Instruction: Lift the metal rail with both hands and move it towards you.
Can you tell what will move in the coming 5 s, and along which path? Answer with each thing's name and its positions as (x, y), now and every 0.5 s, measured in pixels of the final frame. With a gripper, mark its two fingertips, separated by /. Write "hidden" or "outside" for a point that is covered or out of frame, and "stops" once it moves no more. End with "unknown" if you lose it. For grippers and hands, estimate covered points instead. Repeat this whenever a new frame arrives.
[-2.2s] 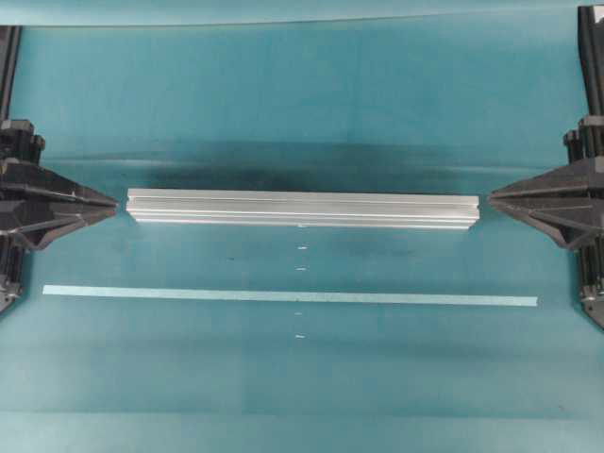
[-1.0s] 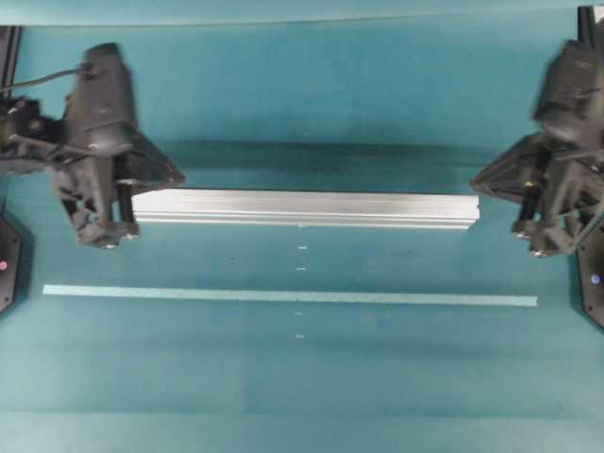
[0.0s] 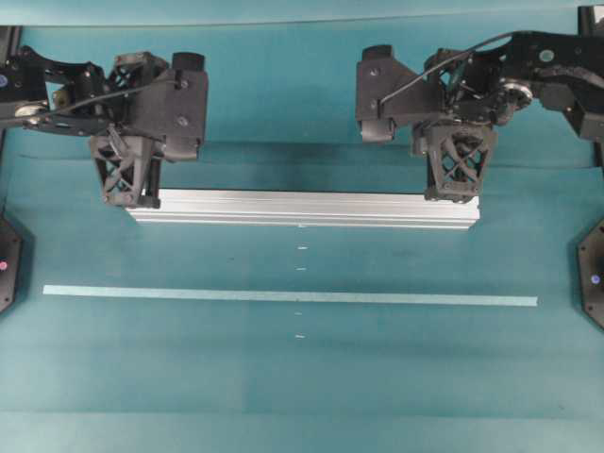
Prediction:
robot's left gripper: (212, 158)/(212, 158) (212, 144)/(210, 186) (216, 140)/(213, 205) (221, 153)/(222, 215) (221, 162)/(221, 223) (228, 176)/(227, 236) (232, 184)/(231, 242) (233, 189)/(232, 240) (230, 205)/(230, 225) (230, 205)/(229, 225) (215, 191)/(215, 213)
robot's right gripper: (409, 161)/(409, 159) (403, 196)/(401, 150) (394, 215)/(392, 153) (396, 236)/(393, 176) (395, 241)/(392, 183) (398, 241)/(396, 184) (401, 243)/(399, 188) (398, 241)/(398, 191) (400, 232)/(400, 211) (399, 232)/(400, 211) (405, 218)/(407, 196)

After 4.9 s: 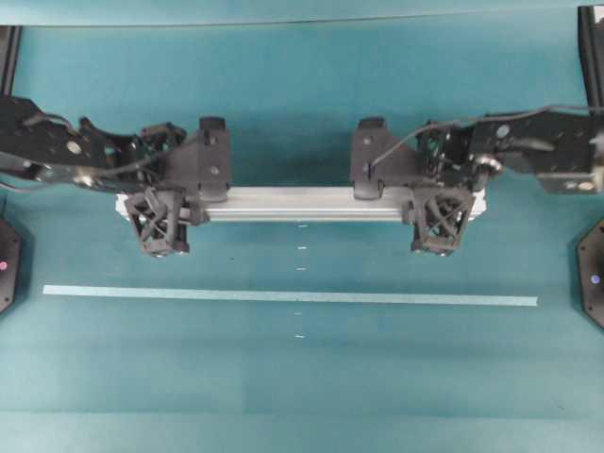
silver metal rail: (301, 204) (304, 166) (303, 145) (302, 125) (304, 142) (307, 200) (305, 223) (302, 246) (301, 265) (303, 273) (300, 275)
robot's left gripper: (217, 197)/(217, 218) (208, 157)/(208, 182) (203, 124)/(204, 153) (192, 120)/(193, 151) (200, 140)/(199, 170) (224, 194)/(223, 219) (234, 222)/(232, 246) (234, 246)/(233, 268) (225, 257)/(224, 278) (227, 262)/(226, 283) (231, 264)/(231, 284)
robot's right gripper: (404, 224)/(405, 201) (424, 191)/(426, 166) (445, 161)/(448, 131) (444, 158)/(446, 127) (443, 181)/(446, 150) (426, 230)/(428, 201) (420, 254)/(423, 228) (410, 274)/(412, 249) (403, 286)/(404, 263) (400, 297)/(402, 274) (399, 298)/(401, 275)

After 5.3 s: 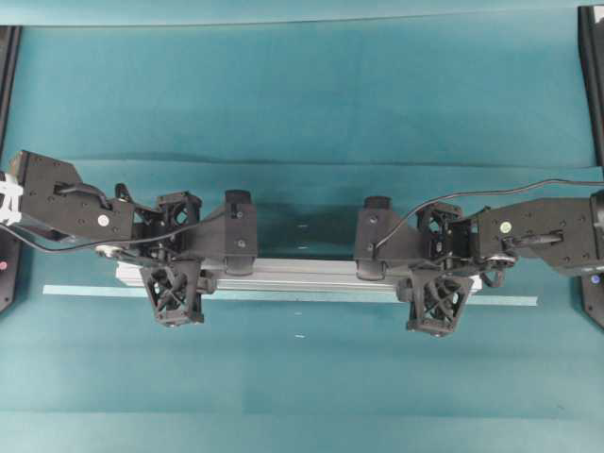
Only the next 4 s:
robot's left gripper: (229, 265)/(229, 285) (233, 265)/(233, 285) (232, 266)/(232, 286) (234, 268)/(234, 288) (232, 250)/(234, 306) (229, 247)/(231, 304) (220, 220)/(218, 286) (196, 202)/(192, 273) (155, 182)/(148, 260)
robot's right gripper: (396, 297)/(398, 275) (397, 292)/(399, 270) (397, 292)/(399, 270) (397, 295)/(400, 270) (397, 315)/(406, 265) (392, 315)/(402, 261) (391, 280)/(400, 219) (421, 262)/(425, 195) (479, 244)/(476, 170)

